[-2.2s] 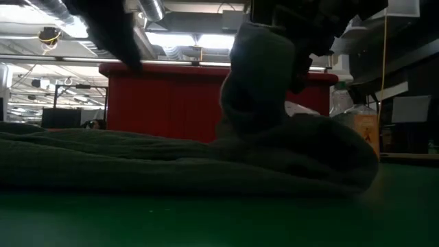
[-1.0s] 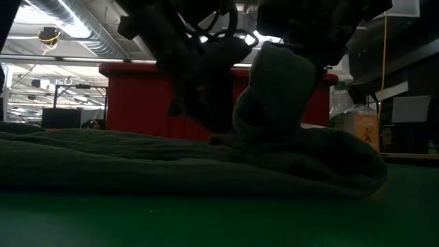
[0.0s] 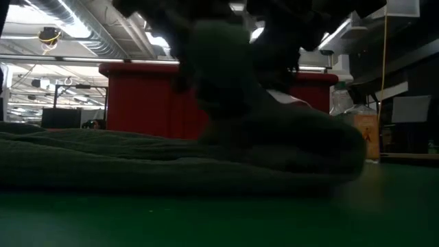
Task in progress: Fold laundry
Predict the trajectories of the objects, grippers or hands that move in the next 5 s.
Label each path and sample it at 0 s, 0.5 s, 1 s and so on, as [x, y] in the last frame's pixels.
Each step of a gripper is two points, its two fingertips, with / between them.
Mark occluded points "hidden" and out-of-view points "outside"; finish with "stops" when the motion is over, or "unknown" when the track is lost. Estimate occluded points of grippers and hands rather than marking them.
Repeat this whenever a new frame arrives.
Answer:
green garment: [189, 146] [144, 134] [100, 122] [82, 122] [82, 130] [82, 139] stops
left gripper: [216, 103]/[221, 101] outside outside outside outside outside outside outside [37, 43]/[47, 39] [37, 81]/[51, 78] [38, 119]/[54, 116]
right gripper: [240, 99]/[246, 102] outside outside outside outside [118, 43]/[123, 40] [139, 45]/[143, 43] [166, 85]/[171, 84] [187, 119]/[192, 120] [181, 127]/[186, 128] [175, 134]/[180, 136]

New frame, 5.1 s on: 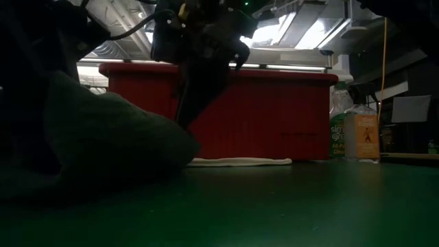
green garment: [81, 140] [89, 131] [103, 125] [112, 129] [115, 130] [118, 132] [126, 136] [130, 139] stops
left gripper: [38, 127]/[55, 123] [54, 93]/[67, 89] [70, 72]/[81, 69] [78, 72]/[91, 68] [54, 68]/[73, 66] [22, 74]/[42, 74] [8, 99]/[18, 97] [0, 113]/[3, 111] outside outside outside
right gripper: [174, 136]/[179, 137] [190, 120]/[196, 121] [220, 118]/[226, 119] [235, 124]/[242, 124] [224, 111]/[232, 111] [216, 110]/[223, 109] [238, 142]/[245, 142] [229, 134]/[237, 135] [189, 89]/[198, 91] [181, 83]/[190, 87] [180, 85]/[189, 88]

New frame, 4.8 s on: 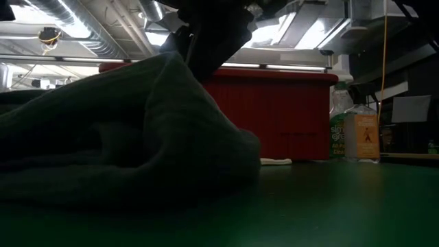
green garment: [130, 139] [130, 139] [136, 145] [153, 147] [156, 148] [156, 148] [156, 148] [156, 148] [156, 148] [156, 146] [155, 144]
left gripper: outside [7, 117]/[17, 115] [4, 122]/[15, 120] [1, 123]/[11, 122] [3, 123]/[13, 122] outside outside outside outside outside outside
right gripper: [180, 83]/[189, 86] [180, 87]/[189, 90] [204, 129]/[213, 131] [232, 152]/[240, 153] [237, 154]/[245, 156] [237, 154]/[245, 156] [237, 154]/[245, 156] [237, 154]/[245, 156] [237, 154]/[245, 156] [237, 129]/[246, 130] [217, 101]/[235, 101]

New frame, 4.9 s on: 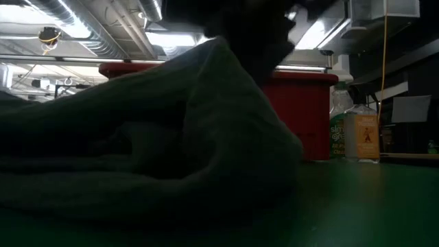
green garment: [155, 144] [155, 144] [178, 163] [195, 165] [213, 166] [219, 167] stops
left gripper: outside outside outside outside outside outside outside [60, 87]/[78, 86] [76, 102]/[84, 99] [50, 127]/[61, 124] [45, 139]/[55, 137]
right gripper: [237, 103]/[247, 104] [141, 93]/[189, 89] [269, 202]/[346, 216] [302, 162]/[382, 168] [335, 121]/[418, 119] [334, 81]/[399, 71] [322, 47]/[363, 32] [327, 19]/[357, 4] [292, 61]/[298, 63] [299, 130]/[305, 132] [315, 139]/[322, 141]

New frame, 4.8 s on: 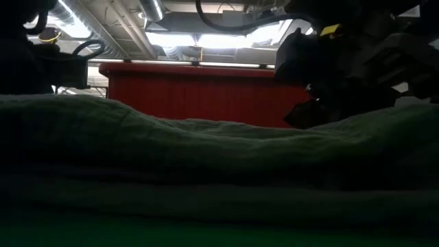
green garment: [219, 167] [221, 167] [222, 167] [222, 167] [222, 167] [221, 166] [220, 165] [222, 163] [225, 160] stops
left gripper: [38, 148]/[47, 145] [57, 127]/[67, 125] [67, 118]/[77, 116] [63, 126]/[74, 124] [60, 134]/[70, 132] [62, 132]/[71, 129] [67, 122]/[75, 120] [88, 124]/[95, 122] [112, 128]/[119, 126] [124, 123]/[130, 121] [128, 110]/[134, 108]
right gripper: [322, 154]/[329, 156] [304, 117]/[310, 119] [294, 101]/[301, 104] [299, 119]/[306, 121] [303, 137]/[310, 139] [302, 130]/[309, 132] [296, 106]/[303, 109] [311, 118]/[318, 121] [331, 139]/[339, 140] [333, 137]/[341, 138] [323, 120]/[330, 120]

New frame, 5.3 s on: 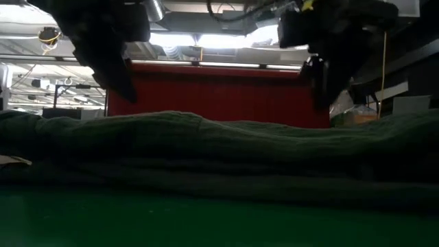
left gripper: [130, 103]/[136, 100] [144, 84]/[151, 82] [178, 56]/[192, 51] [181, 56]/[198, 49] [168, 79]/[182, 74] [163, 97]/[172, 95] [172, 84]/[177, 82] outside outside outside outside
right gripper: [316, 110]/[324, 109] [278, 89]/[283, 92] [266, 84]/[272, 86] [266, 84]/[272, 86] [265, 84]/[271, 86] [264, 84]/[271, 86] [264, 83]/[270, 86] [252, 66]/[264, 69] [234, 38]/[256, 41] [226, 27]/[260, 28] [230, 38]/[274, 34]

